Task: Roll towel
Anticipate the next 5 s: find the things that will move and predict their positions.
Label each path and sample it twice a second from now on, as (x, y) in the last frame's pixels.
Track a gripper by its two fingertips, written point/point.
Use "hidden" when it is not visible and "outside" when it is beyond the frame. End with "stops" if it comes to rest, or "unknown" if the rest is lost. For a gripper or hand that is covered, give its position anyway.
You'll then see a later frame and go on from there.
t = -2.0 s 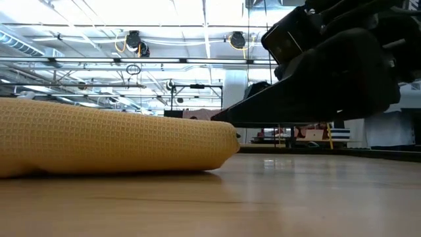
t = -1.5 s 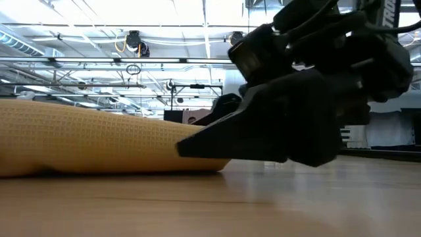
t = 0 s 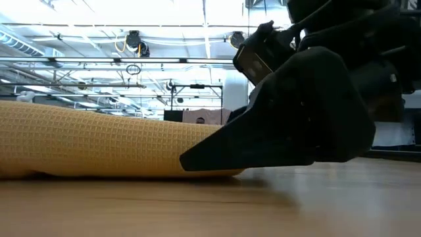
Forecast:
yellow waffle-weave towel: (109, 144) (116, 136) (124, 129) (125, 125) (124, 123) (124, 123) (128, 130) (128, 136) (129, 142) (127, 145) (126, 146)
robot's left gripper: outside outside outside outside (28, 48)/outside (47, 78)/outside (63, 134)/(37, 140) (18, 150)/(10, 149) (16, 151)/(10, 148) outside outside
robot's right gripper: (180, 159)/(183, 158) (187, 168)/(189, 175) (190, 164)/(190, 167) (192, 165)/(192, 170) (186, 156)/(188, 162) (185, 155)/(187, 161) (185, 155)/(187, 161) (251, 167)/(247, 183) (270, 45)/(259, 78) (186, 86)/(189, 99) (119, 86)/(142, 84)

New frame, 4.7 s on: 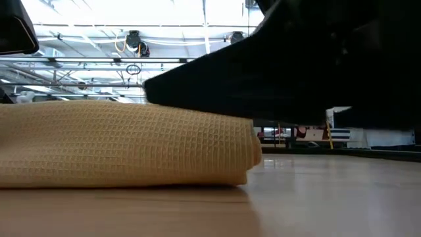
yellow waffle-weave towel: (126, 146) (121, 147) (113, 149) stops
robot's left gripper: outside outside outside (15, 121)/outside (24, 72)/outside (13, 142)/outside (8, 121)/outside (15, 111)/outside (19, 136)/outside outside (2, 120)/outside
robot's right gripper: (151, 91)/(159, 99) (128, 116)/(149, 108) (132, 154)/(150, 146) (137, 174)/(155, 170) (132, 166)/(153, 172) (132, 166)/(154, 175) (133, 168)/(156, 177) stops

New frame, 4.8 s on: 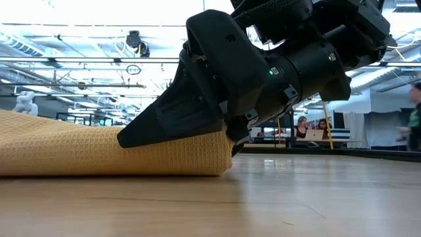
yellow waffle-weave towel: (112, 149) (115, 150) (118, 149) (118, 147) (114, 147) (114, 145) (112, 142) (109, 138) (109, 136) (108, 136) (115, 141)
robot's left gripper: outside (22, 140)/outside outside outside outside outside outside outside outside (28, 74)/outside (37, 135)/(35, 135)
robot's right gripper: (135, 170)/(159, 179) (135, 171)/(158, 179) (190, 133)/(193, 121) (171, 155)/(186, 136) (153, 139)/(171, 131) (162, 128)/(173, 139) (167, 140)/(169, 145) (170, 143)/(171, 150) (172, 147)/(173, 151) (171, 148)/(173, 151) (173, 151)/(174, 154)

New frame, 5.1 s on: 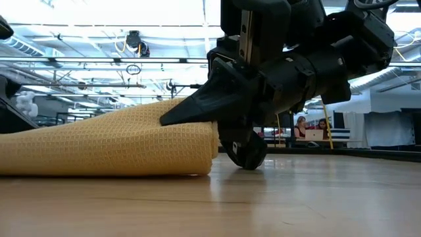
yellow waffle-weave towel: (117, 143) (124, 147) (128, 151) (127, 153) (123, 153) (120, 153) (120, 154) (133, 153) (138, 154) stops
robot's left gripper: (38, 138)/(37, 138) (61, 156)/(61, 156) (75, 157)/(75, 156) (80, 149)/(80, 149) (89, 100)/(89, 99) (94, 122)/(94, 122) (48, 143)/(48, 143) (87, 96)/(86, 95) outside (158, 36)/(158, 35) (139, 61)/(138, 61)
robot's right gripper: (173, 151)/(174, 154) (237, 157)/(240, 174) (176, 24)/(180, 44) (140, 148)/(140, 148) (140, 124)/(140, 124) (142, 136)/(142, 136) (148, 162)/(148, 162) (174, 137)/(174, 137) (245, 19)/(245, 19) (305, 37)/(305, 37) (318, 76)/(318, 76)

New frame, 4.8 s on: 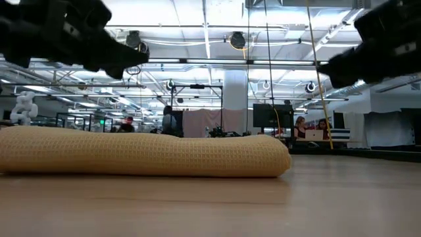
robot's left gripper: (149, 55)/(148, 55) (131, 76)/(131, 75) (128, 78)/(127, 78) (124, 69)/(123, 69) (116, 68)/(116, 68) (109, 57)/(109, 57) (102, 56)/(102, 56) stops
robot's right gripper: (316, 67)/(316, 67) (317, 77)/(317, 77) (320, 77)/(320, 77) (326, 70)/(326, 70) (335, 64)/(335, 64) (343, 53)/(343, 53) (344, 52)/(344, 52) (338, 55)/(337, 55) (331, 60)/(331, 60) stops

